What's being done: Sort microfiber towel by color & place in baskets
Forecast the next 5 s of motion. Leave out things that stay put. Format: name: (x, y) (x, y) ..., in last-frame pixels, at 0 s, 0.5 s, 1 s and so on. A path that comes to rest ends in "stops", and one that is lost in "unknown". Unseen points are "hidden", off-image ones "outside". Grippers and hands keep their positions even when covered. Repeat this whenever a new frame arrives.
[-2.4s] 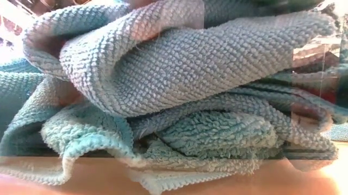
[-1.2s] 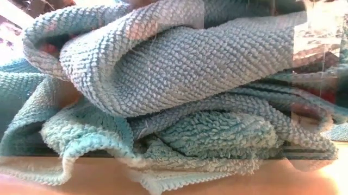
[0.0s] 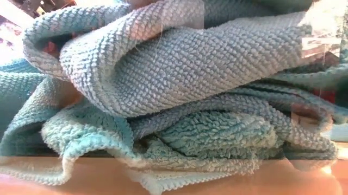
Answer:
teal microfiber towel: hidden hidden hidden hidden hidden (247, 57) (231, 36) (228, 34) (228, 38) (228, 51) (226, 42)

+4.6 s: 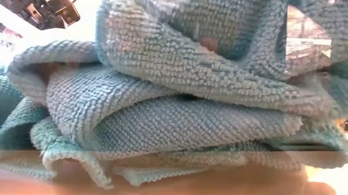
teal microfiber towel: (228, 53) (226, 39) stops

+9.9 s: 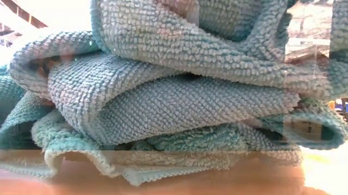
clear plastic bin of blue towels: (169, 87) (169, 87) (169, 87) (169, 87) (169, 87) (169, 87) (169, 86) (169, 85) (174, 85) (177, 84) (174, 85)
teal microfiber towel: (226, 39) (226, 39) (226, 39) (226, 39) (226, 39) (224, 39) (216, 41) (208, 39) (214, 38) (217, 38) (215, 39)
blue microfiber towel: hidden (11, 48) (30, 27) (63, 14) (95, 11) (41, 31) (33, 47) (36, 50) (41, 45) (43, 42) (41, 46)

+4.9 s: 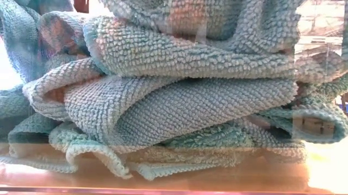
clear plastic bin of blue towels: (177, 84) (162, 86) (163, 88) (168, 88) (171, 88) stops
teal microfiber towel: (217, 38) (204, 42) (220, 48) (226, 47) (231, 46) stops
blue microfiber towel: (43, 42) (33, 62) (52, 58) (58, 52) (63, 48) stops

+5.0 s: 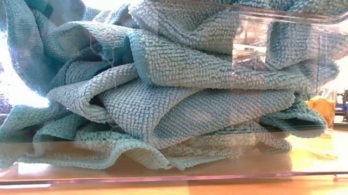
yellow microfiber towel: hidden hidden (321, 92) (316, 99) (316, 101) (322, 98) stops

